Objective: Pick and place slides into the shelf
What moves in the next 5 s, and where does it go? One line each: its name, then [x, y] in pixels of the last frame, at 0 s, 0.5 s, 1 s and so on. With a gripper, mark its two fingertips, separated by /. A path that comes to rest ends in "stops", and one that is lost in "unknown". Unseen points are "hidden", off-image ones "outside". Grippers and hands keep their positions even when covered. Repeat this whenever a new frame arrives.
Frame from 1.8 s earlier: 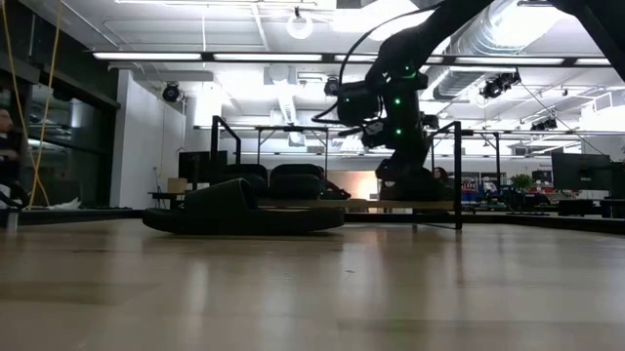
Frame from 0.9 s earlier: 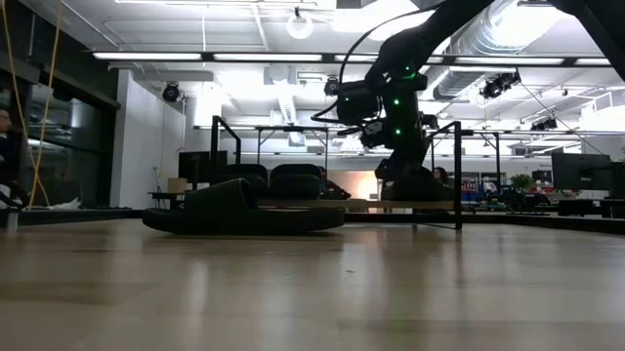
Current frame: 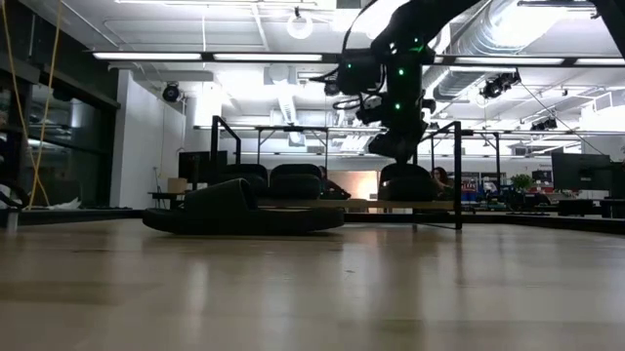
robot's left gripper: outside outside outside outside outside outside outside outside outside outside [158, 12]/[166, 6]
robot's right gripper: [400, 166]/[405, 159] [381, 172]/[385, 168] [369, 174]/[371, 173] [387, 178]/[390, 176] [400, 178]/[402, 175] [410, 177]/[412, 173] [391, 176]/[394, 172] [360, 170]/[362, 168] [313, 146]/[315, 150] [277, 105]/[279, 114] [267, 85]/[270, 89]

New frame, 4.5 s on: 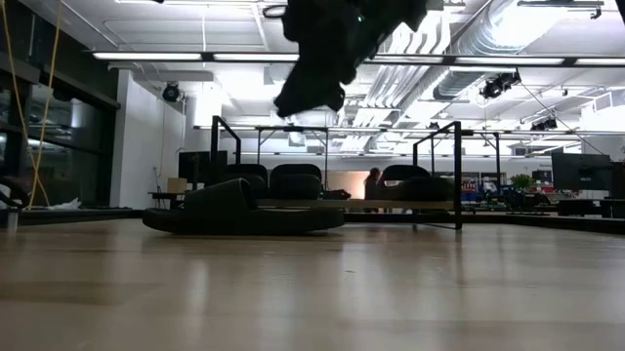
robot's left gripper: outside [158, 12]/[166, 6] outside outside outside stops
robot's right gripper: [277, 105]/[279, 114] [267, 85]/[270, 89] [285, 140]/[287, 136] [279, 145]/[280, 138] [270, 162]/[269, 153] [267, 164]/[266, 154] [264, 167]/[262, 152] [254, 189]/[253, 170] [249, 188]/[248, 170] [231, 203]/[231, 184] [221, 199]/[223, 184]

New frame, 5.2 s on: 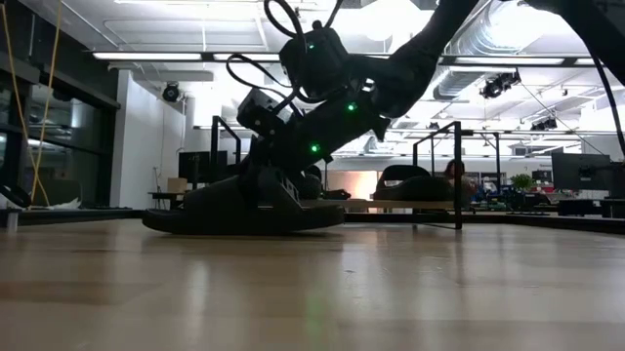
black slide sandal: [241, 211] [243, 204] [240, 189] [247, 173] [259, 161] [266, 151] [281, 139] [300, 129] [322, 127] [342, 128] [362, 130]
robot's right gripper: [221, 196]/[223, 187] [226, 191]/[226, 191] [230, 186]/[230, 185] [228, 155]/[228, 155] [244, 151]/[244, 151] [252, 134]/[252, 134] [263, 128]/[263, 127] [290, 107]/[290, 107] [308, 111]/[308, 111] [318, 105]/[319, 105] [352, 131]/[352, 131]

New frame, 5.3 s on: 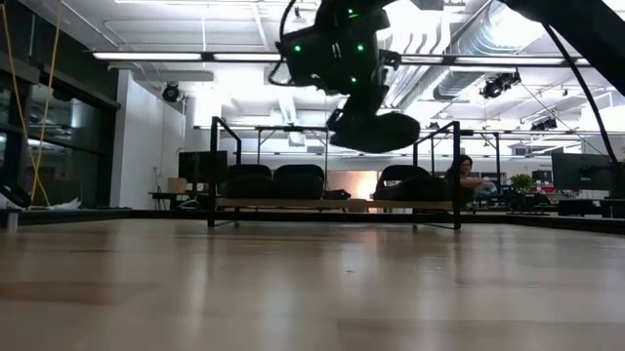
black slide sandal: [374, 132] [365, 145] [363, 157] [362, 170] [361, 180] [360, 181] [359, 181] [355, 180] [354, 179] [362, 184] [363, 184]
robot's right gripper: [370, 120]/[370, 120] [361, 134]/[361, 134] [359, 147]/[359, 147] [358, 159]/[358, 159] [356, 170]/[356, 170] [355, 172]/[357, 168] [357, 176]/[360, 168] [353, 169]/[357, 162] [357, 165]/[360, 157] [365, 175]/[368, 168] [357, 175]/[360, 168]

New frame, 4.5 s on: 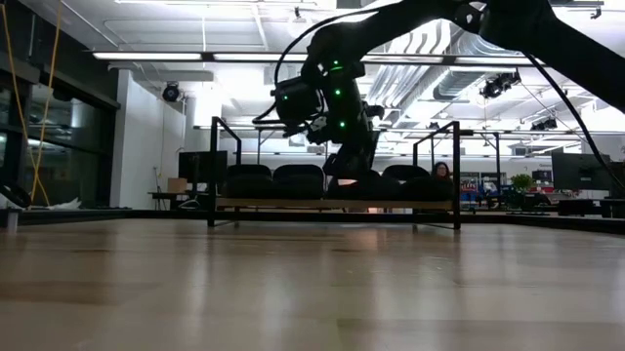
robot's right gripper: [365, 175]/[368, 168] [357, 175]/[360, 168] [356, 174]/[359, 167] [344, 146]/[348, 139] [314, 113]/[317, 108] [307, 101]/[308, 97] [306, 99]/[309, 96] [298, 63]/[300, 66] outside outside outside

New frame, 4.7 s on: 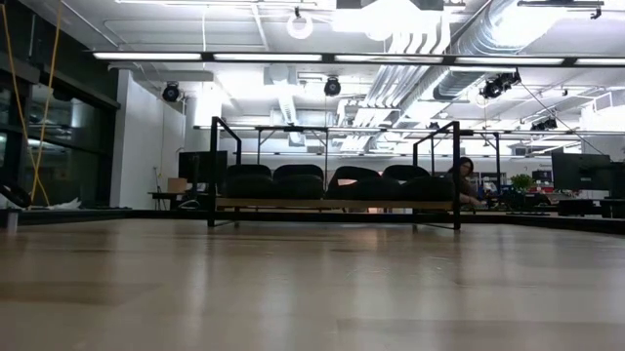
robot's left gripper: outside outside outside outside outside [165, 8]/outside [174, 30]/[172, 15] [176, 42]/[176, 25] [165, 53]/[164, 35] [162, 60]/[161, 42] [162, 60]/[161, 42]

